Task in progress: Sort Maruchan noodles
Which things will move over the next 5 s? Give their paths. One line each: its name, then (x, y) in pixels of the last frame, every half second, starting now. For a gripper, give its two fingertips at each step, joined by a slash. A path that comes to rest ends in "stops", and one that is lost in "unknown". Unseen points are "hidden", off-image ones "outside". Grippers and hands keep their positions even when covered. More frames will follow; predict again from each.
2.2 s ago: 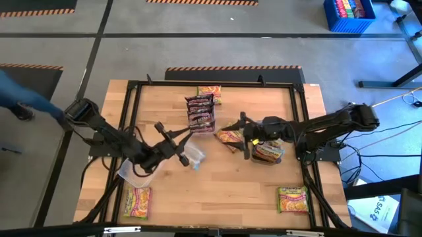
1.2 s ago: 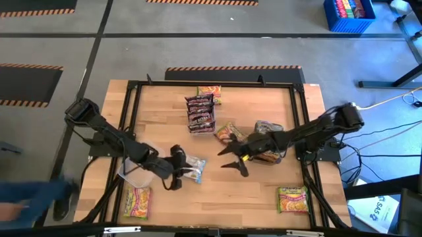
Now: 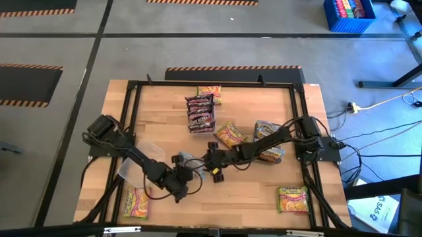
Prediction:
blue and orange noodle packet: (191, 166) (193, 165) (195, 164) (196, 163) (197, 163) (193, 163) (193, 163) (195, 163) (197, 162) (201, 162) (208, 161)
robot's left gripper: (188, 172)/(189, 174) (192, 169)/(192, 171) (195, 167)/(195, 170) (192, 169)/(192, 172) (192, 168)/(192, 175) (187, 171)/(186, 178) (183, 166)/(183, 173) (190, 166)/(191, 173) (201, 167)/(202, 174) (197, 170)/(198, 177) (185, 169)/(185, 176)
robot's right gripper: (203, 169)/(202, 159) (202, 177)/(201, 167) (199, 178)/(198, 168) (200, 177)/(199, 167) (199, 177)/(198, 167) (199, 174)/(199, 163) (202, 177)/(201, 166) (199, 176)/(202, 165) (196, 170)/(201, 160) (201, 163)/(203, 160) (209, 166)/(210, 162)

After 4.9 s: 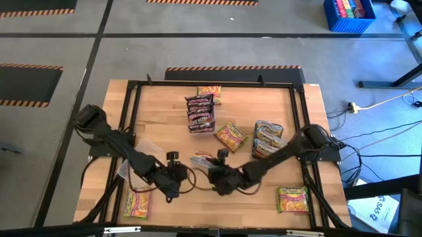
blue and orange noodle packet: (206, 162) (217, 159) (219, 160) (214, 170) (218, 170) (218, 171) (216, 168) (215, 162) (207, 137) (204, 116) (206, 111)
robot's left gripper: (185, 171)/(186, 178) (191, 158)/(192, 164) (197, 155)/(198, 162) (198, 153)/(198, 164) (197, 155)/(197, 167) (206, 167)/(204, 180) (208, 159)/(209, 174) (212, 159)/(213, 168) (199, 132)/(203, 137) (199, 117)/(202, 121) (198, 108)/(201, 112)
robot's right gripper: (206, 164)/(207, 161) (222, 166)/(221, 165) (224, 164)/(223, 164) (216, 176)/(216, 174) (219, 166)/(219, 162) (223, 178)/(222, 174) (222, 169)/(221, 164) (222, 169)/(221, 164) (227, 148)/(232, 134) (213, 135)/(218, 125) (214, 112)/(218, 110)

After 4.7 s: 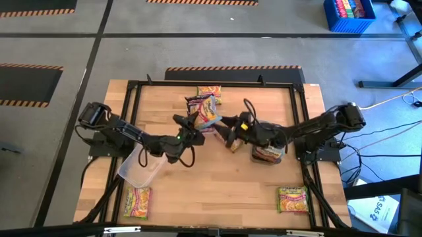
blue and orange noodle packet: (206, 113) (206, 110) (207, 107) (213, 105) (226, 105) (240, 106) (251, 112) (257, 127) (264, 141) (267, 151) (267, 152)
robot's left gripper: (199, 112)/(201, 116) (199, 104)/(201, 108) (200, 104)/(202, 108) (198, 103)/(201, 107) (198, 106)/(201, 111) (200, 116)/(203, 121) (210, 146)/(212, 153) (210, 158)/(211, 166) stops
robot's right gripper: (213, 125)/(217, 118) (214, 110)/(219, 108) (204, 104)/(209, 102) (205, 102)/(208, 101) (215, 89)/(217, 88) (234, 92)/(236, 90) (259, 120)/(260, 117) (266, 153)/(266, 150) (272, 155)/(272, 152) (269, 152)/(269, 149) (269, 156)/(269, 153)

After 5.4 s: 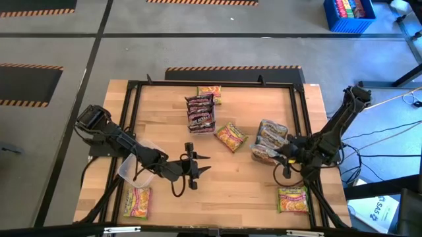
green and pink noodle packet: (231, 137) (231, 137) (231, 137) (231, 137) (231, 137) (231, 137) (231, 137) (231, 137) (231, 137) (230, 137) (226, 144)
robot's left gripper: (210, 158)/(211, 166) (210, 158)/(211, 166) (210, 158)/(211, 166) (210, 158)/(211, 166) (210, 158)/(211, 166) (210, 158)/(211, 166) (210, 161)/(210, 169) (211, 168)/(211, 175) stops
robot's right gripper: (269, 156)/(269, 153) (265, 151)/(266, 148) (265, 159)/(266, 156) (269, 165)/(269, 157) (264, 157)/(265, 154) (264, 158)/(264, 157) (254, 151)/(254, 151) (237, 138)/(237, 138) (232, 130)/(232, 129) (231, 137)/(231, 137) (225, 148)/(225, 147)

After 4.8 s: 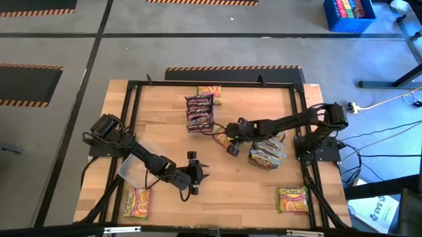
green and pink noodle packet: (228, 137) (222, 156) (221, 169) (222, 172) (222, 173) (222, 175) (223, 180) (223, 186) (222, 187) (218, 184) (214, 185)
robot's left gripper: (209, 167)/(209, 174) (209, 167)/(209, 174) (211, 173)/(211, 180) (211, 173)/(211, 180) (211, 175)/(210, 182) (211, 183)/(209, 190) (211, 178)/(210, 185) (212, 177)/(211, 184) (204, 170)/(203, 177) (209, 167)/(209, 177) (211, 168)/(210, 180)
robot's right gripper: (228, 140)/(229, 139) (224, 158)/(224, 157) (221, 170)/(220, 169) (225, 165)/(225, 160) (221, 167)/(223, 157) (220, 173)/(222, 163) (222, 178)/(223, 170) (221, 181)/(222, 176) (220, 178)/(220, 177) (217, 174)/(217, 172) (211, 176)/(211, 173)

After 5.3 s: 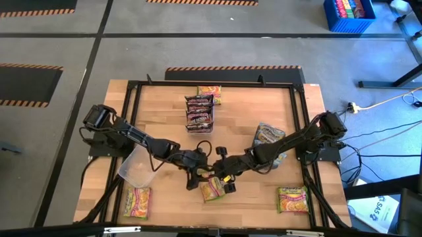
green and pink noodle packet: (212, 186) (212, 186) (212, 185) (212, 185) (211, 186) (210, 185) (208, 183) (206, 180) (204, 178) (203, 177) (202, 176)
robot's left gripper: (210, 171)/(209, 181) (202, 176)/(201, 184) (196, 183)/(195, 191) (201, 183)/(200, 191) (203, 182)/(202, 190) (204, 180)/(204, 188) (194, 178)/(193, 186) (200, 166)/(200, 177) (205, 172)/(204, 184) (206, 174)/(205, 181) (202, 174)/(201, 179)
robot's right gripper: (210, 175)/(209, 173) (224, 177)/(224, 172) (220, 186)/(225, 175) (213, 189)/(218, 179) (206, 191)/(209, 180) (207, 189)/(208, 182) (211, 183)/(212, 178) (210, 182)/(210, 176) (208, 182)/(208, 176) (208, 183)/(207, 175) (223, 181)/(222, 168)

